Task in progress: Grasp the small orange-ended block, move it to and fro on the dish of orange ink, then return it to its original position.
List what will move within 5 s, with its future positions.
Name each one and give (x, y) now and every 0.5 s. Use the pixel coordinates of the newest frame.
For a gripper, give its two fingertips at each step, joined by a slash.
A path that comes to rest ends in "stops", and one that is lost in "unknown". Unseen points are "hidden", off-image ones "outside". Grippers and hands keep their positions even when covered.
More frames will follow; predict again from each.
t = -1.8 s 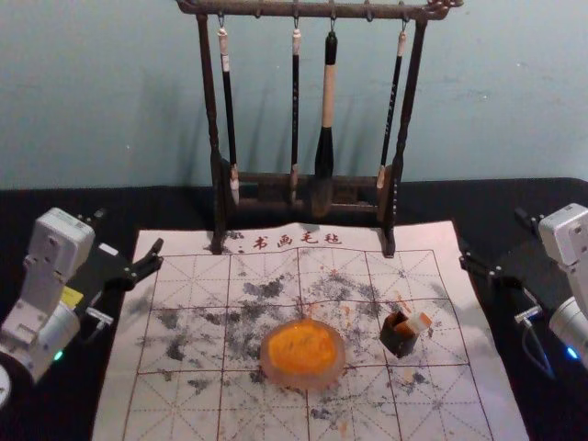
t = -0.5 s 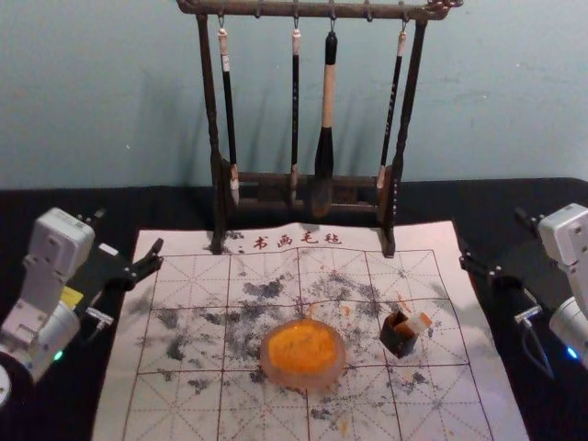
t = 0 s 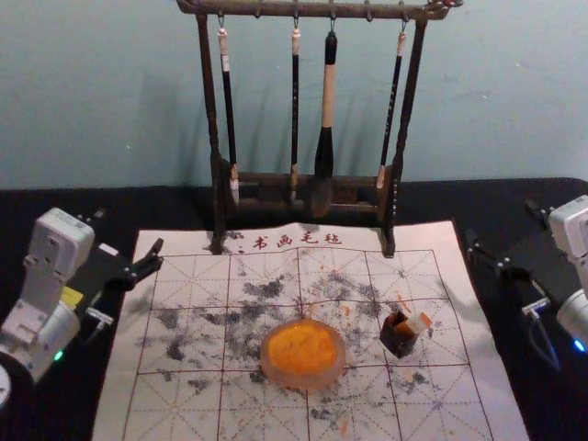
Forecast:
robot's right gripper: (470, 232)/(524, 204) (476, 231)/(531, 201) (470, 263)/(524, 230) (448, 322)/(494, 280) (426, 345)/(467, 302) (417, 341)/(458, 302) (417, 341)/(460, 305) (412, 338)/(454, 304) (409, 334)/(450, 299) stops

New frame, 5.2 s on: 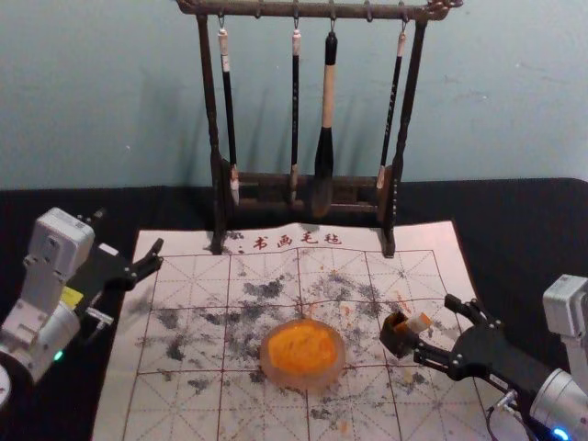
small orange ink block: (412, 326) (412, 326) (417, 324) (418, 323) (417, 322) (414, 312) (416, 297) (404, 294) (382, 298) (360, 301) (340, 313)
robot's right gripper: (407, 331)/(447, 297) (412, 324)/(440, 301) (424, 317)/(432, 310) (426, 317)/(432, 312) (426, 317)/(432, 312) (420, 306)/(426, 301) (422, 292)/(428, 288) (426, 275)/(431, 269) (402, 273)/(407, 267) (368, 287)/(371, 279) (344, 301)/(347, 293)

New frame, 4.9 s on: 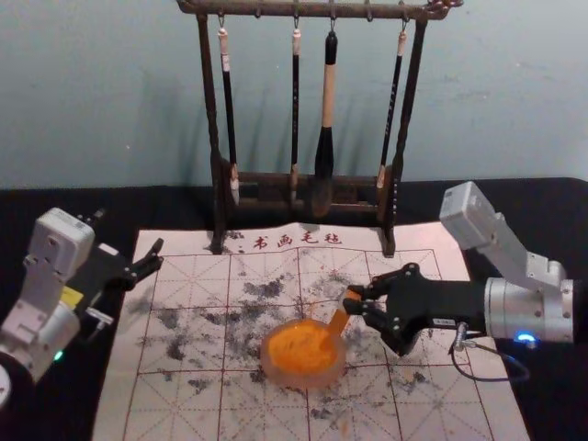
small orange ink block: (344, 312) (324, 316) (315, 326) (311, 331) (306, 339) (305, 334) (314, 328) (315, 339) (314, 340) (318, 333) (323, 336)
robot's right gripper: (349, 298)/(351, 290) (329, 301)/(332, 293) (317, 310)/(319, 302) (312, 315)/(314, 308) (308, 327)/(310, 319) (307, 324)/(309, 316) (319, 318)/(320, 310) (321, 330)/(322, 322) (319, 331)/(320, 324) (322, 320)/(323, 312) (331, 321)/(332, 313)

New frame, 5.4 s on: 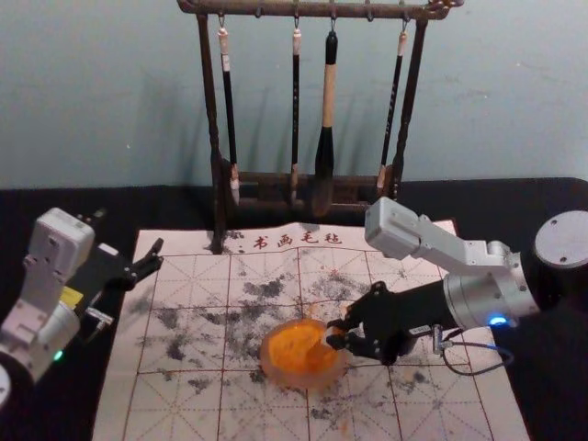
small orange ink block: (324, 346) (314, 345) (315, 333) (326, 334) (329, 349) (323, 338) (317, 327) (331, 328) (328, 345) (315, 343) (320, 330)
robot's right gripper: (330, 334)/(331, 326) (317, 341)/(317, 333) (318, 322)/(319, 315) (334, 322)/(335, 314) (332, 343)/(333, 335) (318, 340)/(319, 332) (317, 321)/(318, 313) (334, 317)/(335, 309) (337, 336)/(338, 328) (320, 338)/(321, 330) (320, 320)/(322, 312)

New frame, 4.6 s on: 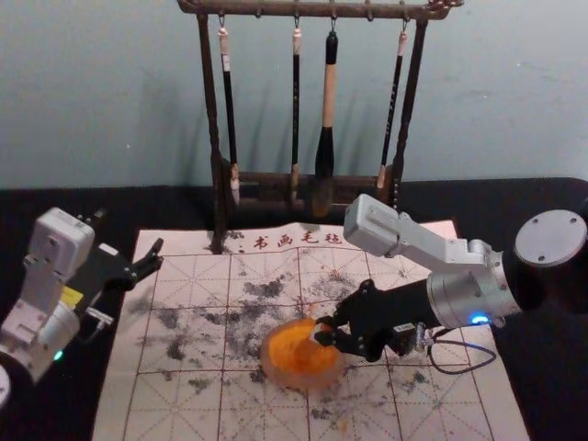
small orange ink block: (312, 341) (322, 327) (331, 324) (331, 320) (353, 304) (397, 300) (430, 311) (432, 317) (426, 319) (422, 324) (418, 330)
robot's right gripper: (318, 336)/(319, 327) (323, 318)/(324, 310) (336, 318)/(337, 310) (335, 316)/(337, 308) (354, 298)/(356, 290) (402, 290)/(405, 282) (435, 304)/(439, 296) (440, 310)/(443, 303) (434, 312)/(437, 305) (428, 320)/(431, 313) (421, 328)/(425, 321)

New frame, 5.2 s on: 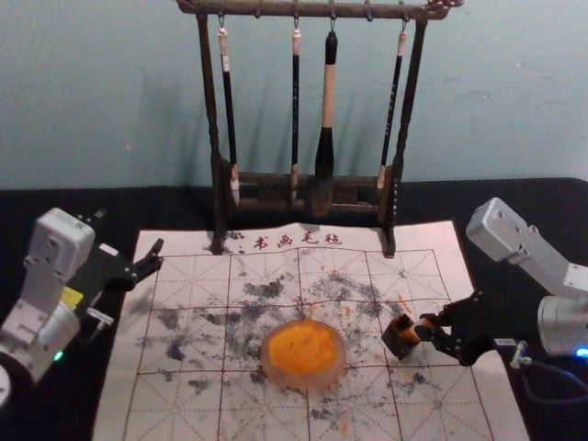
robot's right gripper: (419, 327)/(422, 321) (415, 322)/(418, 316) (414, 322)/(418, 315) (413, 324)/(418, 313) (406, 334)/(421, 303) (403, 342)/(426, 295) (430, 248)/(474, 207) (475, 268)/(532, 241) (476, 275)/(532, 251) stops

